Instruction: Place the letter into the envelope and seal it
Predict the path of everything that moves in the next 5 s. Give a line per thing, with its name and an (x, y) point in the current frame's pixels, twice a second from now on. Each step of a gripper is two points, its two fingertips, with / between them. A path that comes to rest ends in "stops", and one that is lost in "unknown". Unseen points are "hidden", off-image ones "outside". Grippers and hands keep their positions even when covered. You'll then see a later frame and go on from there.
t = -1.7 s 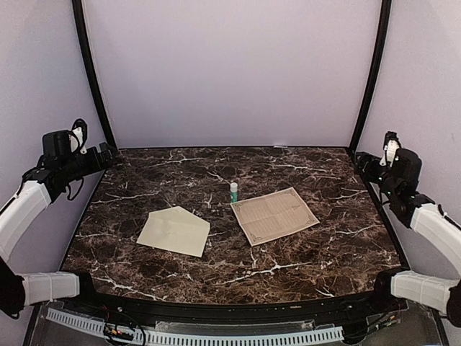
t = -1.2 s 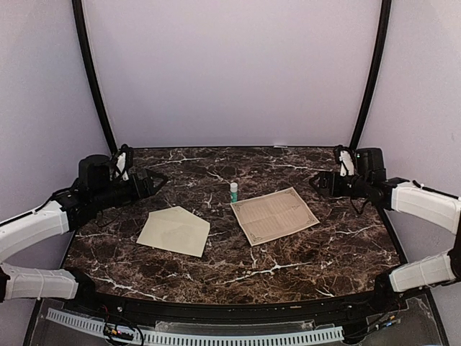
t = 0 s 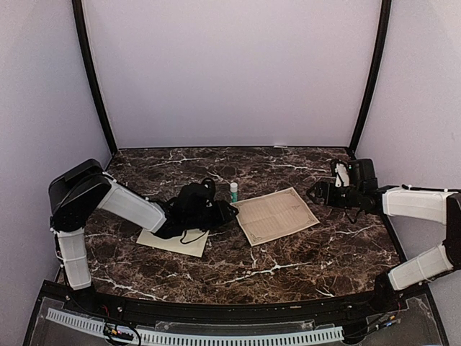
beige letter paper: (274, 216) (274, 216) (274, 216) (276, 215) (265, 217) (253, 213) (246, 208) (248, 205) (251, 209) (248, 184) (242, 146)
robot's left gripper: (227, 216)/(237, 211) (232, 216)/(241, 212) (235, 216)/(242, 212) (239, 214)/(241, 212) (235, 210)/(235, 210) (231, 183)/(231, 183) (225, 189)/(225, 189) (222, 180)/(222, 181) (225, 180)/(225, 181) (215, 157)/(222, 171) (184, 142)/(196, 148)
robot's right gripper: (307, 193)/(328, 196) (307, 193)/(328, 196) (309, 191)/(330, 194) (311, 190)/(332, 193) (316, 179)/(337, 181) (305, 147)/(317, 139) (262, 172)/(265, 161) (257, 190)/(256, 180) (254, 189)/(254, 187) (258, 179)/(258, 179) (266, 125)/(266, 125)

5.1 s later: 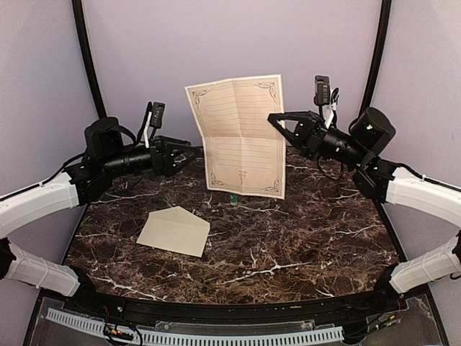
beige letter paper: (241, 136) (239, 133) (240, 132) (241, 137) (230, 177) (222, 195) (225, 204) (228, 210) (223, 207) stops
robot's left gripper: (190, 145)/(200, 152) (213, 155)/(215, 162) (214, 154)/(214, 154) (214, 154)/(214, 155) (209, 176)/(209, 176) (209, 183)/(209, 183) (212, 192)/(212, 192) (212, 192)/(212, 193) (213, 195)/(213, 195) (212, 188)/(210, 198) (194, 155)/(193, 173)
robot's right gripper: (269, 117)/(269, 117) (273, 109)/(273, 109) (272, 110)/(272, 110) (280, 117)/(282, 108) (301, 105)/(313, 99) (261, 148)/(271, 138) (234, 176)/(235, 166) (227, 198)/(227, 193) (226, 194)/(226, 192) (227, 191)/(227, 191) (230, 183)/(230, 183)

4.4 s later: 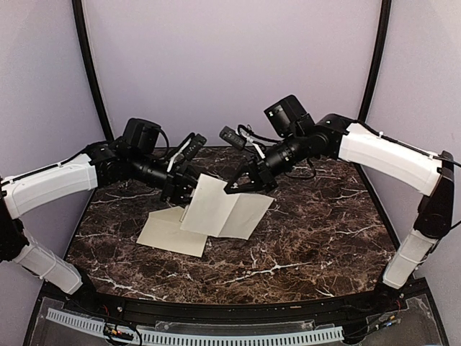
beige letter paper: (224, 208) (225, 205) (225, 202) (222, 199) (220, 191) (218, 177) (217, 163) (216, 158) (216, 160) (217, 162) (220, 167)
robot's left gripper: (213, 192)/(212, 198) (191, 153)/(190, 171) (212, 179)/(210, 191) (213, 188)/(213, 188) (202, 167)/(202, 167) (201, 140)/(201, 140) (208, 146)/(208, 146) (210, 149)/(210, 149) (211, 150)/(211, 150) (211, 150)/(211, 151) (207, 146)/(211, 156)
robot's right gripper: (226, 191)/(226, 191) (230, 182)/(230, 182) (227, 186)/(227, 186) (228, 187)/(228, 187) (247, 153)/(259, 142) (245, 140)/(257, 136) (231, 152)/(240, 148) (223, 155)/(229, 151) (222, 156)/(225, 153) (223, 152)/(224, 151) (230, 152)/(231, 152)

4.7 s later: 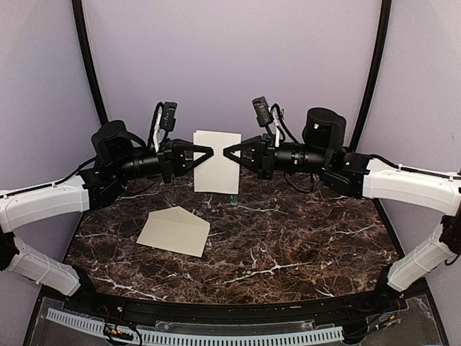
beige letter paper: (217, 162) (223, 172) (228, 183) (233, 192) stops
robot's left gripper: (211, 151)/(211, 151) (191, 137)/(201, 150) (221, 153)/(227, 169) (225, 172)/(226, 178) (226, 174)/(226, 177) (227, 178)/(227, 178) (226, 178)/(226, 178) stops
robot's right gripper: (224, 152)/(224, 152) (240, 153)/(240, 153) (239, 178)/(239, 178) (235, 181)/(235, 181) (234, 187)/(234, 187) (235, 187)/(235, 187) (247, 175)/(250, 163) (237, 173)/(238, 166) (237, 168)/(237, 166) (237, 170)/(237, 166) (240, 176)/(240, 173)

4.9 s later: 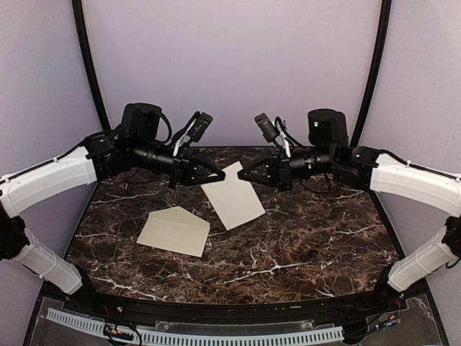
beige letter paper: (233, 196) (229, 191) (226, 186) (222, 179) (218, 178) (212, 167) (205, 153) (205, 133) (213, 125) (227, 129) (234, 146)
robot's left gripper: (224, 176)/(224, 176) (221, 172)/(221, 172) (216, 166)/(216, 167) (211, 162)/(211, 162) (208, 159)/(208, 159) (202, 154)/(202, 155) (187, 140)/(188, 140) (181, 120)/(181, 120) (193, 112)/(193, 112) (201, 115)/(201, 115) (206, 135)/(213, 133)
robot's right gripper: (239, 175)/(239, 175) (241, 181)/(241, 180) (244, 184)/(244, 183) (245, 188)/(245, 186) (246, 191)/(246, 191) (250, 192)/(250, 192) (249, 184)/(249, 181) (247, 152)/(247, 152) (249, 141)/(250, 144) (248, 142)/(248, 144) (245, 155)/(245, 155)

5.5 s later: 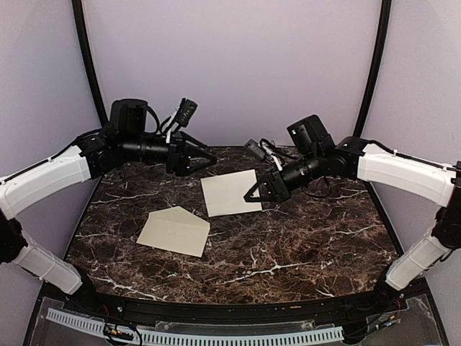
beige letter paper: (231, 193) (229, 199) (226, 196) (227, 182) (230, 162) (233, 142) (244, 142) (258, 148) (261, 152) (260, 157) (259, 159)
robot's left gripper: (210, 151)/(216, 162) (224, 188)/(224, 194) (226, 193)/(226, 193) (211, 149)/(211, 149) (213, 136)/(213, 136) (213, 137)/(214, 140) (172, 185)/(186, 171) (147, 215)/(164, 197) (143, 215)/(162, 202) (152, 212)/(170, 202) (176, 208)/(192, 201)
robot's right gripper: (246, 199)/(246, 199) (243, 203)/(243, 203) (241, 204)/(243, 200) (246, 169)/(254, 163) (232, 153)/(234, 150) (233, 147)/(233, 147) (263, 137)/(263, 137) (266, 152)/(266, 152) (266, 156)/(266, 156) (265, 160)/(265, 160) (264, 162)/(264, 162)

